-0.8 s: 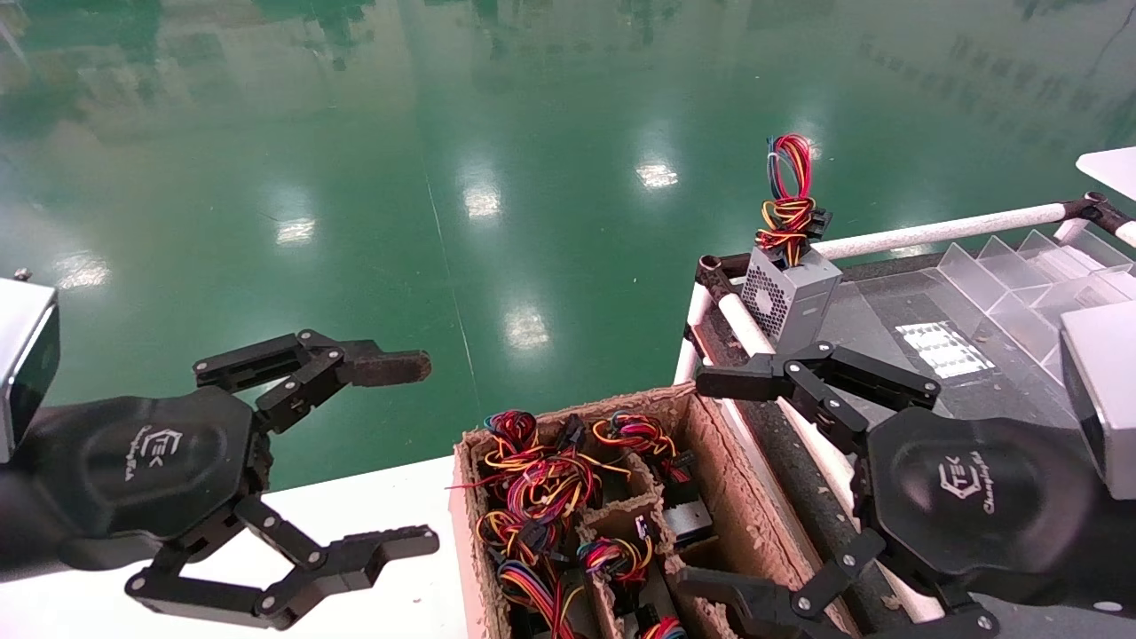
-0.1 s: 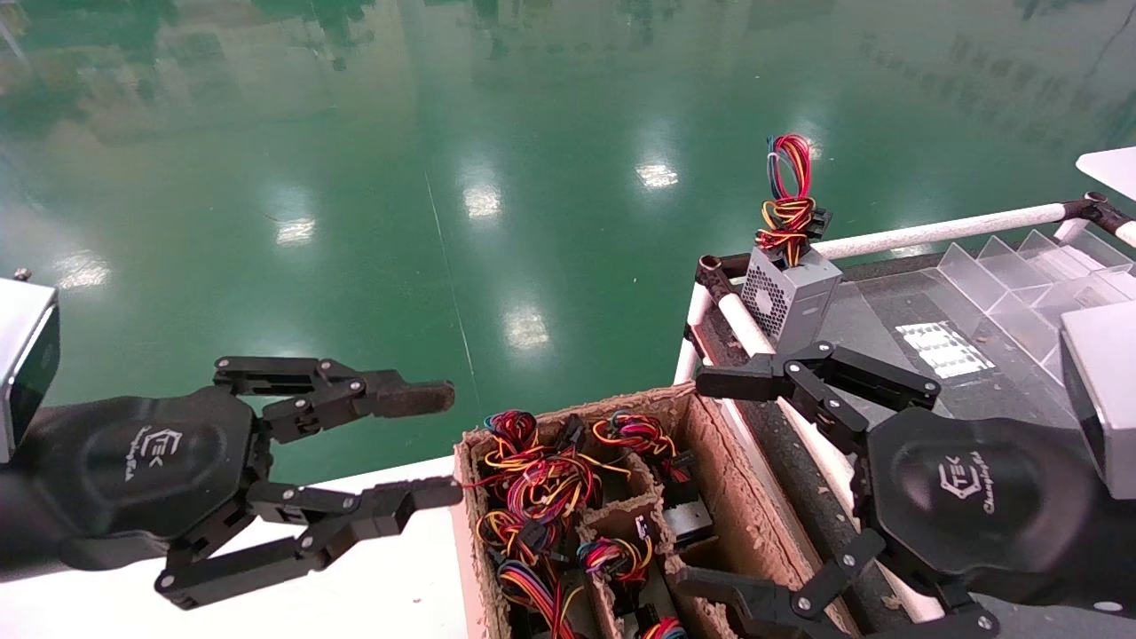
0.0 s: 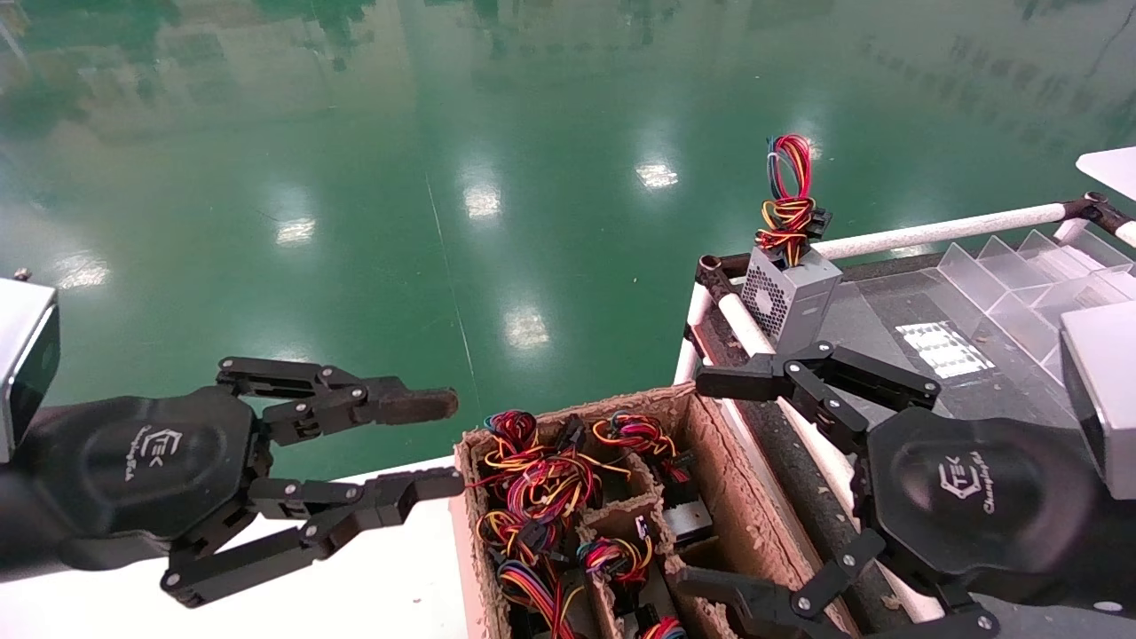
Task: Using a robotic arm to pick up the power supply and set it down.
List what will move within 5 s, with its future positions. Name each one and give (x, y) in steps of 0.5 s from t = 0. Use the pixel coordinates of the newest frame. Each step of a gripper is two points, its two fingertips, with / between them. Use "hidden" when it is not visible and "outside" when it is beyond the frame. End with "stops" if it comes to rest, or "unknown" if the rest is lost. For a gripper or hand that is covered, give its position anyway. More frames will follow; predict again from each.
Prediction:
gray power supply with colorful wires: (669, 486) (669, 486) (669, 486) (669, 486) (669, 486) (669, 486) (668, 485) (670, 475) (677, 451) (713, 355) (810, 208)
robot's left gripper: (454, 490)/(453, 395) (462, 455)/(461, 424) (463, 444)/(463, 434) (462, 457)/(461, 422) (451, 499)/(450, 389) (432, 535)/(433, 365) (424, 546)/(427, 359) stops
robot's right gripper: (685, 578)/(695, 418) (685, 578)/(695, 418) (685, 577)/(695, 418) (659, 502)/(686, 397) (643, 471)/(674, 397) (642, 466)/(669, 404) (629, 448)/(646, 411) (631, 433)/(638, 420) (656, 371)/(660, 364) (720, 229)/(726, 222) outside

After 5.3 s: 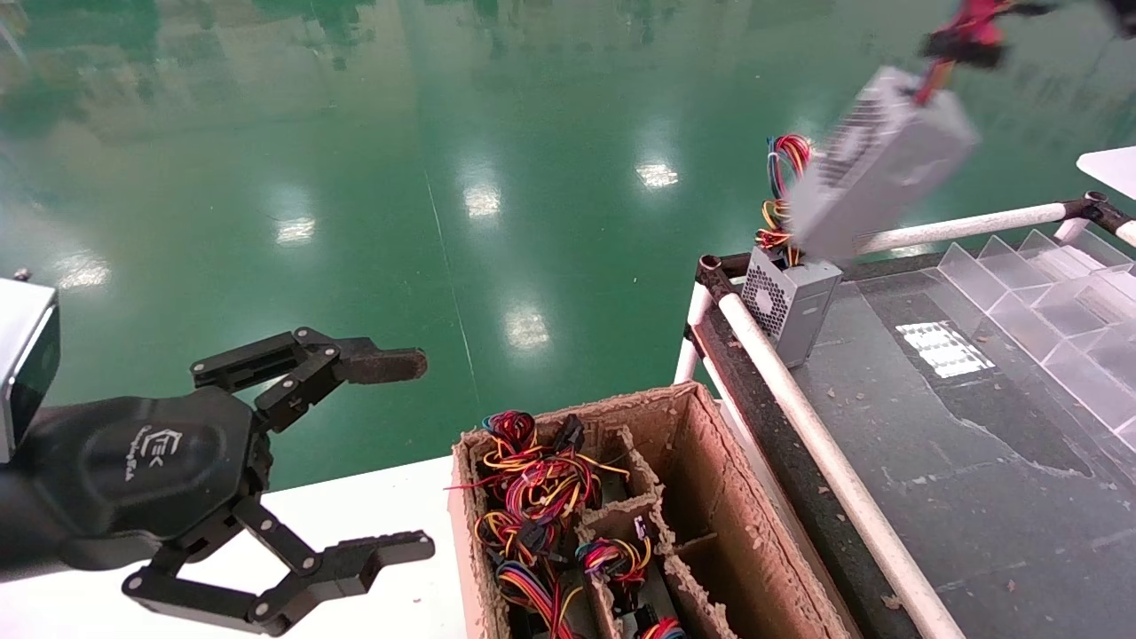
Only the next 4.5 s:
gray power supply with colorful wires: (889, 146) (998, 219) (930, 271) (873, 271) (845, 258) (839, 258) stops
robot's right gripper: outside (1114, 30)/(1127, 23) (981, 151)/(989, 146) (887, 143)/(894, 138) (844, 142)/(851, 137) (838, 141)/(846, 135) (847, 129)/(867, 114) (851, 105)/(899, 71) (814, 144)/(875, 87) (762, 233)/(812, 156)

